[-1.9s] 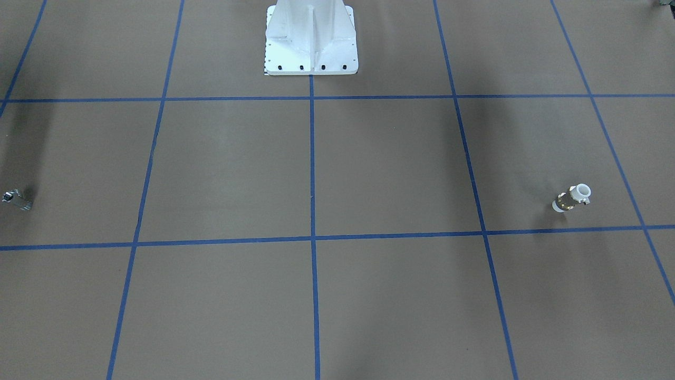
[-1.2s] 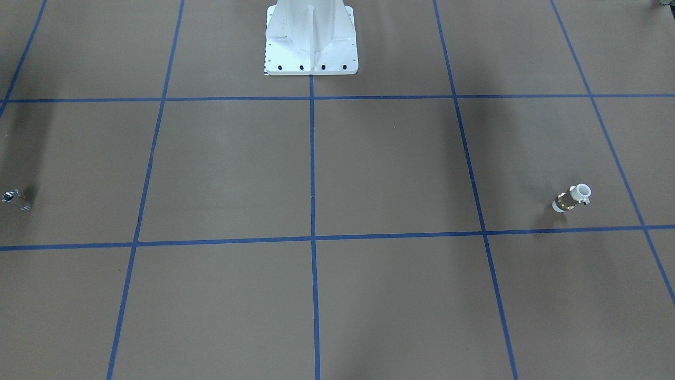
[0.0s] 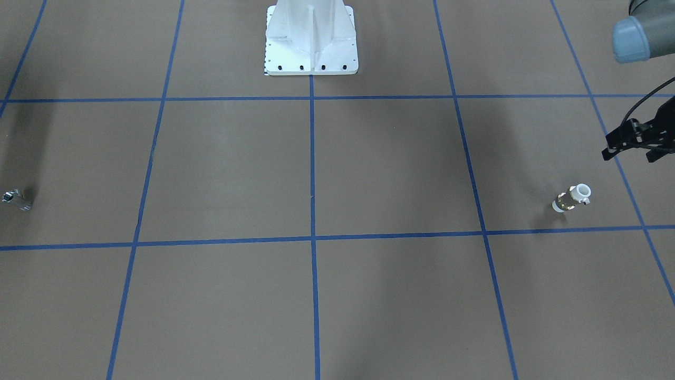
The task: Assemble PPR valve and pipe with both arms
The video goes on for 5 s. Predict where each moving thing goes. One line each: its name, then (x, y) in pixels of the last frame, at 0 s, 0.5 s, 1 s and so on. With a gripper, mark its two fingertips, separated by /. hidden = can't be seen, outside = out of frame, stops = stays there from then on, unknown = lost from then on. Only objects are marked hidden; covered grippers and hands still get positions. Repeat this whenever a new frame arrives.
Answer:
white and brass PPR valve: (571, 198) (571, 198) (571, 198) (571, 198) (571, 198) (562, 199) (544, 201) (525, 203) (515, 204) hidden hidden
robot's left gripper: (648, 160)/(606, 157) (630, 183)/(588, 181) (618, 194)/(579, 192) (599, 195)/(561, 193) (593, 197)/(557, 195) (589, 199)/(560, 197) (582, 199)/(564, 198) (567, 202)/(547, 202) (464, 188)/(443, 189) (358, 181)/(337, 184) (325, 202)/(305, 204)

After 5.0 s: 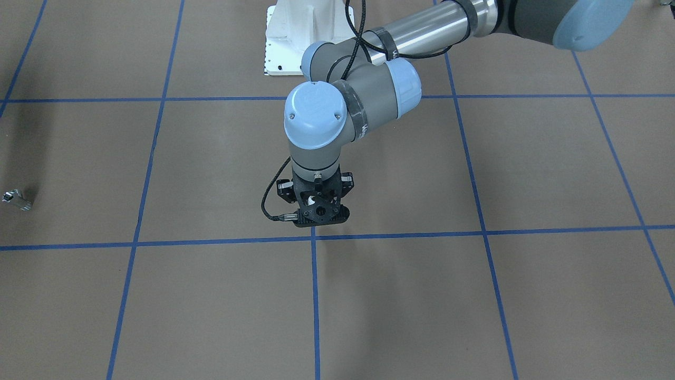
robot's left gripper: (325, 202)/(305, 204) (322, 203)/(303, 204) (322, 201)/(303, 203) (320, 200)/(301, 201) (320, 200)/(301, 201) (320, 201)/(300, 202) (329, 199)/(290, 200) (336, 199)/(295, 201) (370, 195)/(329, 196) (378, 192)/(337, 193) (381, 191)/(340, 192)
robot's right gripper: outside outside outside outside outside outside outside outside outside outside (1, 179)/outside

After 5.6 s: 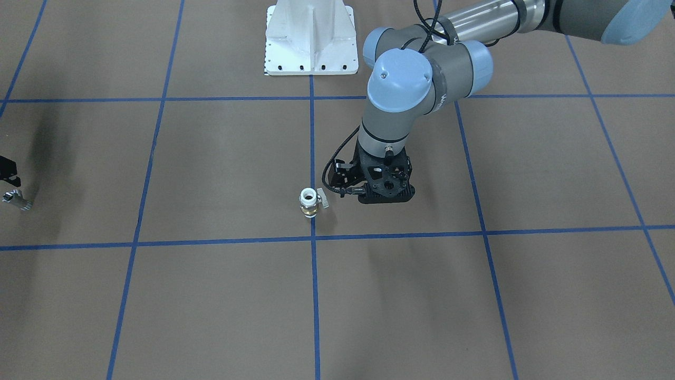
small chrome pipe fitting: (16, 199) (16, 199) (16, 199) (16, 199) (16, 199) (16, 199) (16, 199) (16, 199) (16, 199) (20, 203) (32, 210)
robot's right gripper: (20, 185)/outside (31, 188)/outside (26, 192)/outside (25, 195)/outside (27, 196)/(2, 204) (27, 196)/(3, 204) (28, 195)/(4, 204) (27, 195)/(4, 203) (25, 195)/(6, 201) (23, 197)/(10, 201) (14, 200)/(1, 204)

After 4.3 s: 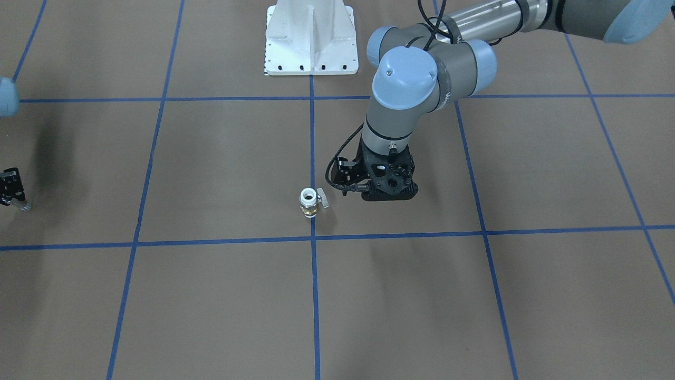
small chrome pipe fitting: (16, 199) (27, 207) (39, 215) (54, 222) (163, 202) (254, 185) hidden hidden hidden hidden hidden
robot's left gripper: (386, 191)/(345, 192) (386, 191)/(345, 192) (389, 191)/(348, 191) (445, 201)/(403, 195) (550, 210)/(506, 199) (589, 208)/(544, 197) stops
robot's right gripper: (24, 196)/(8, 201) (20, 198)/(8, 202) (9, 206)/outside (60, 215)/(46, 216) (189, 194)/(175, 193) (273, 179)/(259, 177) (305, 179)/(293, 178) (306, 182)/(293, 181) (311, 185)/(298, 184) stops

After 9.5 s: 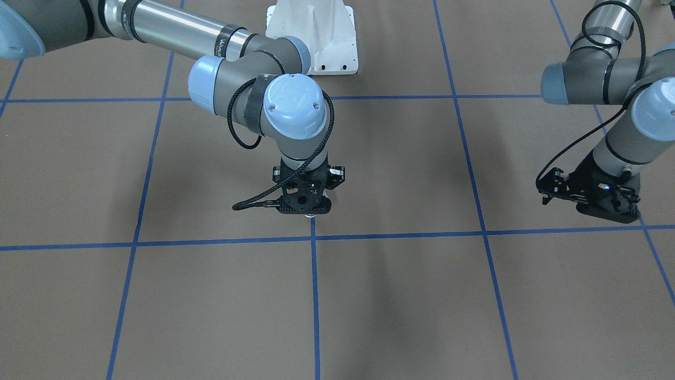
robot's left gripper: (590, 213)/(546, 203) (589, 213)/(546, 203) (589, 213)/(546, 203) (589, 213)/(545, 203) (590, 213)/(546, 203) (620, 205)/(575, 194) outside/(657, 172) outside outside outside outside
robot's right gripper: (318, 192)/(306, 192) (318, 193)/(306, 193) (320, 193)/(301, 194) (327, 192)/(295, 192) (301, 182)/(255, 179) (109, 187)/(54, 190) outside outside outside outside outside

